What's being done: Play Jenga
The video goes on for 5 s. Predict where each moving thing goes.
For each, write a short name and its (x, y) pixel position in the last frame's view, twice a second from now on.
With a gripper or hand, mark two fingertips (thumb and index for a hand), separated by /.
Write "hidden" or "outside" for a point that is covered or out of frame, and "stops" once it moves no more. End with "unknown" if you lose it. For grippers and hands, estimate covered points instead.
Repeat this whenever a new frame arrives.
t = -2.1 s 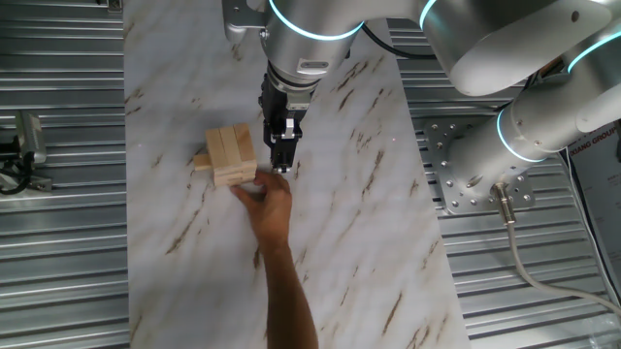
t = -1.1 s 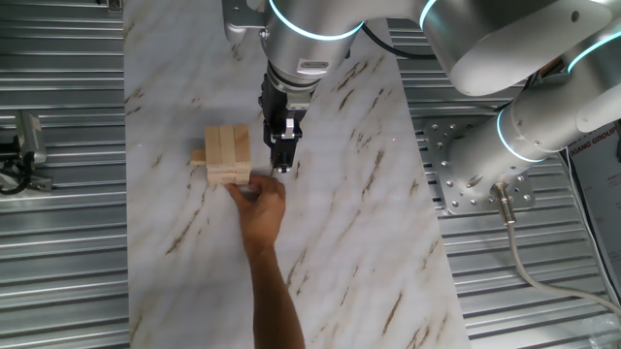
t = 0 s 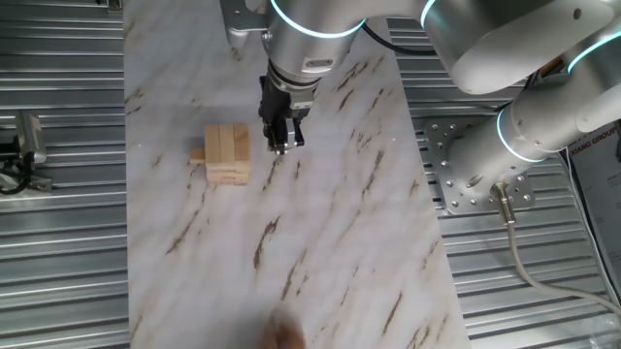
human hand: (267, 327)/(277, 311) (230, 190)/(259, 181) (222, 184)/(244, 181) (221, 189)/(245, 182) (220, 192)/(245, 182) outside outside outside outside outside outside

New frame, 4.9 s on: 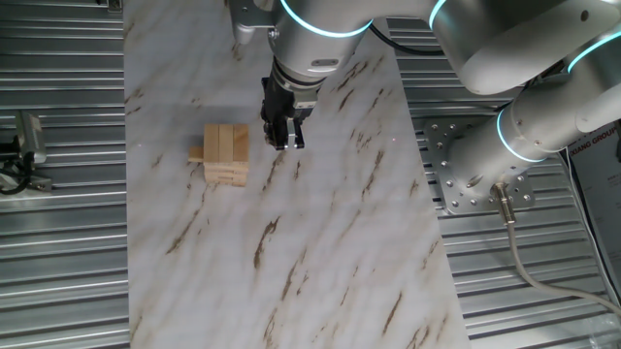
gripper: (269, 139)/(269, 139) (269, 139)/(269, 139) (269, 139)/(269, 139) (266, 139)/(266, 139) (256, 136)/(256, 136) (245, 136)/(245, 136) (236, 133)/(236, 133) (227, 132)/(227, 132) (220, 132)/(220, 132) (218, 130)/(218, 130) (212, 132)/(212, 132)

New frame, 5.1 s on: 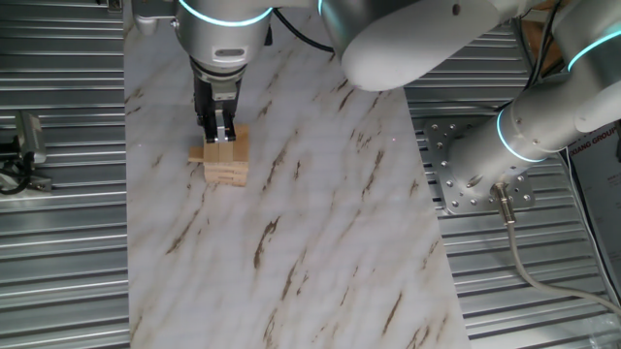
gripper: (210, 132)/(210, 132) (212, 127)/(212, 127) (206, 127)/(206, 127) (206, 127)/(206, 127) (205, 127)/(205, 127) (204, 128)/(204, 128) (207, 127)/(207, 127) (206, 127)/(206, 127) (204, 128)/(204, 128) (195, 125)/(195, 125) (181, 124)/(181, 124)

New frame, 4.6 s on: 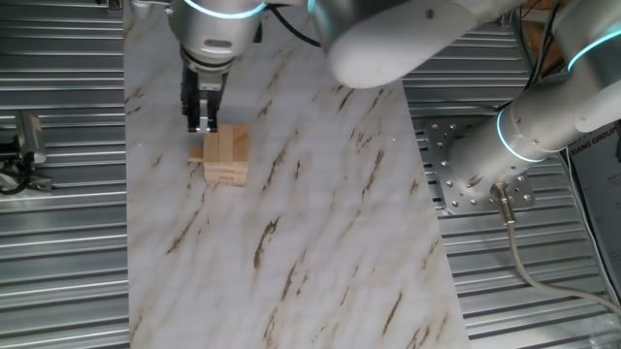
gripper: (193, 124)/(193, 124) (179, 124)/(179, 124) (169, 125)/(169, 125) (166, 128)/(166, 128) (164, 134)/(164, 124) (162, 138)/(162, 128) (166, 141)/(167, 131) (166, 145)/(166, 135) (169, 146)/(169, 137) (170, 150)/(171, 141) (172, 151)/(172, 141)

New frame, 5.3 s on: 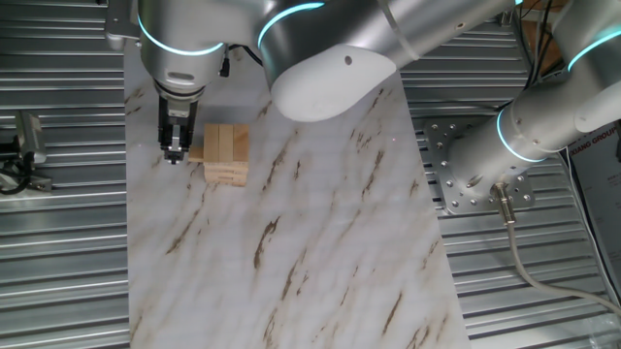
gripper: (172, 156)/(174, 137) (173, 157)/(174, 138) (173, 158)/(175, 139) (172, 159)/(175, 141) (176, 160)/(178, 142) (177, 161)/(179, 143) (179, 163)/(181, 144) (181, 163)/(183, 144) stops

